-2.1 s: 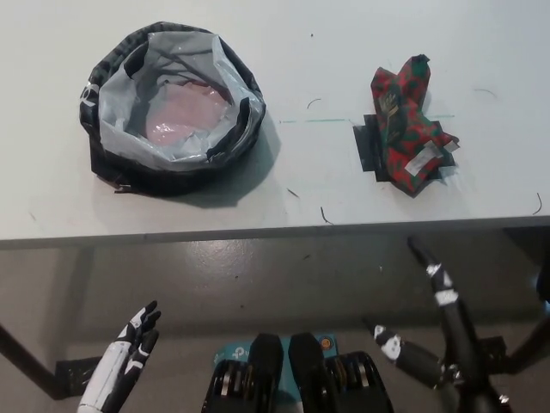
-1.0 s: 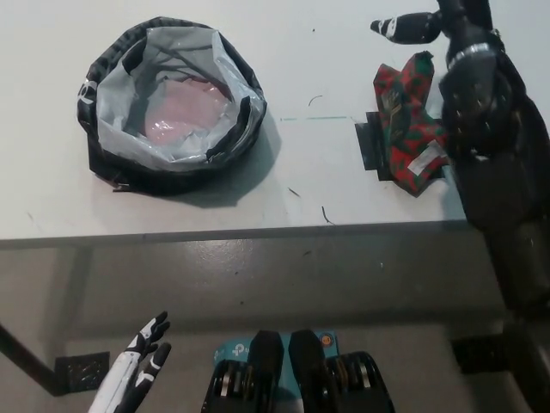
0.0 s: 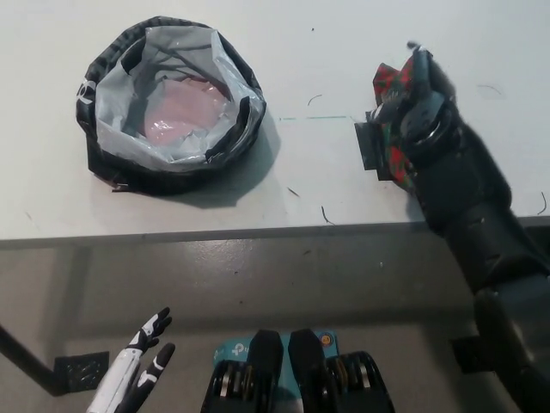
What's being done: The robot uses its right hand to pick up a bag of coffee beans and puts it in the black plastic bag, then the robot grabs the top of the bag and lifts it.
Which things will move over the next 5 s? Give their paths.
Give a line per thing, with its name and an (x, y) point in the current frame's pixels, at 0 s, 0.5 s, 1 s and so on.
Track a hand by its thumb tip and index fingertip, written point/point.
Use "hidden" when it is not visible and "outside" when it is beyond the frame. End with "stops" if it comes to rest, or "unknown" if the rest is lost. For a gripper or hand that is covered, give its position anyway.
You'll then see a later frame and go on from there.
red and green coffee bean bag: (411, 127) (411, 127) (421, 131) (433, 138) (445, 135) (460, 110) (438, 71) (415, 14) (294, 3) (211, 17) (205, 29)
left robot hand: (173, 344)/(168, 308) (172, 337)/(168, 300) (172, 333)/(168, 295) (172, 329)/(168, 291) (174, 330)/(168, 293) (174, 331)/(168, 293) (174, 332)/(169, 294) (174, 332)/(169, 294) (177, 339)/(171, 300) (180, 338)/(175, 299) (186, 337)/(181, 298)
right robot hand: (366, 120)/(409, 44) (369, 134)/(405, 65) (394, 128)/(429, 82) (427, 112)/(462, 99) (462, 108)/(486, 118) (473, 99)/(486, 96) (451, 67)/(468, 67) (426, 17)/(447, 17) (314, 0)/(333, 0) (232, 10)/(250, 0) (226, 9)/(242, 0)

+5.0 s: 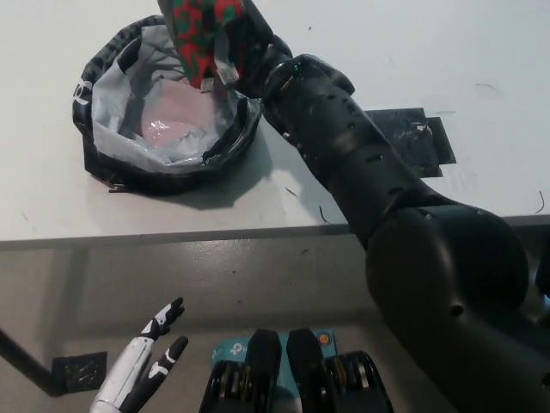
red and green coffee bean bag: (205, 29) (191, 39) (175, 75) (156, 96) (149, 96) (149, 96) (149, 96) (149, 96) (149, 96) (154, 98) (176, 100)
black plastic bag: (170, 108) (170, 108) (170, 111) (164, 111) (160, 110) (160, 110) (160, 110) (160, 110) (160, 110) (163, 111) (186, 119)
left robot hand: (186, 337)/(181, 298) (194, 333)/(191, 292) (201, 329)/(200, 286) (209, 325)/(208, 280) (214, 321)/(212, 275) (215, 319)/(213, 273) (218, 321)/(215, 275) (219, 324)/(216, 278) (220, 329)/(217, 282) stops
right robot hand: (226, 9)/(242, 0) (208, 1)/(232, 0) (191, 23)/(202, 0) (204, 16)/(212, 0) (204, 17)/(221, 0) (184, 45)/(205, 0) (174, 125)/(139, 40) (195, 161)/(157, 90) (212, 171)/(162, 113) (216, 170)/(182, 133) (215, 155)/(198, 123)

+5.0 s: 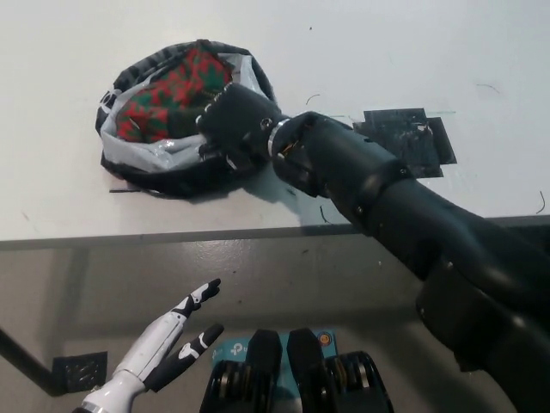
black plastic bag: (186, 119) (198, 96) (209, 77) (211, 62) (224, 20) (214, 5) (189, 5) (158, 9) (168, 21) (210, 31) (204, 106)
left robot hand: (223, 325)/(220, 280) (223, 324)/(220, 278) (223, 322)/(222, 276) (224, 331)/(222, 286) (227, 335)/(224, 290) (230, 340)/(228, 295) (237, 348)/(234, 302) (245, 359)/(241, 311) (247, 365)/(244, 315) (251, 368)/(248, 317) (252, 363)/(249, 312)
right robot hand: (215, 155)/(198, 123) (196, 59)/(176, 30) (196, 22)/(185, 0) (204, 3)/(193, 0) outside outside outside outside outside outside (199, 74)/(196, 19)

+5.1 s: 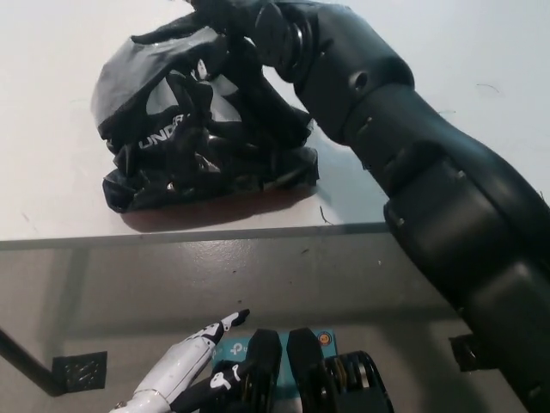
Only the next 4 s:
black plastic bag: (203, 120) (204, 127) (206, 145) (210, 145) (212, 146) (209, 147) stops
left robot hand: (253, 362)/(249, 311) (254, 360)/(250, 309) (254, 360)/(250, 310) (251, 354)/(247, 308) (247, 344)/(240, 302) (236, 330)/(227, 293) (212, 324)/(204, 291) (184, 343)/(181, 311) (173, 371)/(174, 337)
right robot hand: (199, 74)/(196, 19) (221, 73)/(187, 2) outside outside outside (428, 252)/(438, 167) (422, 354)/(444, 263) (395, 382)/(428, 291) (378, 397)/(412, 312)

